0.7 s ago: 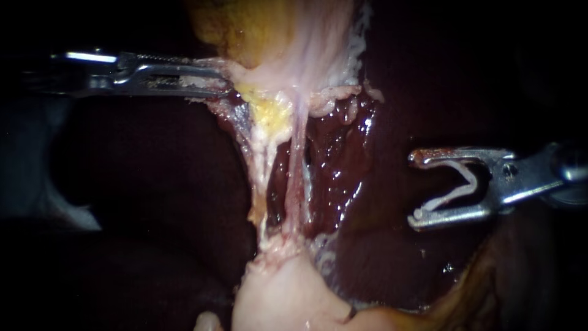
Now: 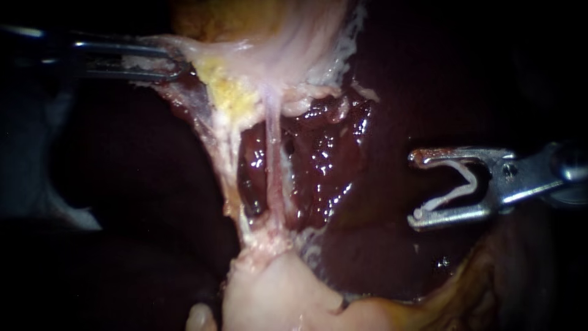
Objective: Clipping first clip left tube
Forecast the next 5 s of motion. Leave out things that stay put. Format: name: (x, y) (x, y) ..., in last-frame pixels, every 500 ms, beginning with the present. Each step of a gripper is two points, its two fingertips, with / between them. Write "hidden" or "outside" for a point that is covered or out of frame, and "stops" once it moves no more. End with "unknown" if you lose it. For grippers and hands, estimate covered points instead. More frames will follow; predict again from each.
white surgical clip: (450, 186) (396, 205) (327, 218) (285, 216) (272, 214) (252, 224) (230, 236) (210, 258) (202, 275) (201, 274) (201, 268)
gallbladder with attached tubes: (257, 66) (257, 66) (257, 66) (257, 66) (257, 66) (257, 66) (257, 66) (254, 73) stops
right gripper: (410, 158)/(410, 222) (356, 177)/(355, 241) (291, 191)/(286, 253) (256, 193)/(248, 248) (245, 195)/(237, 246) (224, 206)/(217, 256) (200, 220)/(195, 268) (181, 241)/(175, 291) (169, 259)/(169, 311) (169, 263)/(169, 301) (171, 262)/(170, 283)

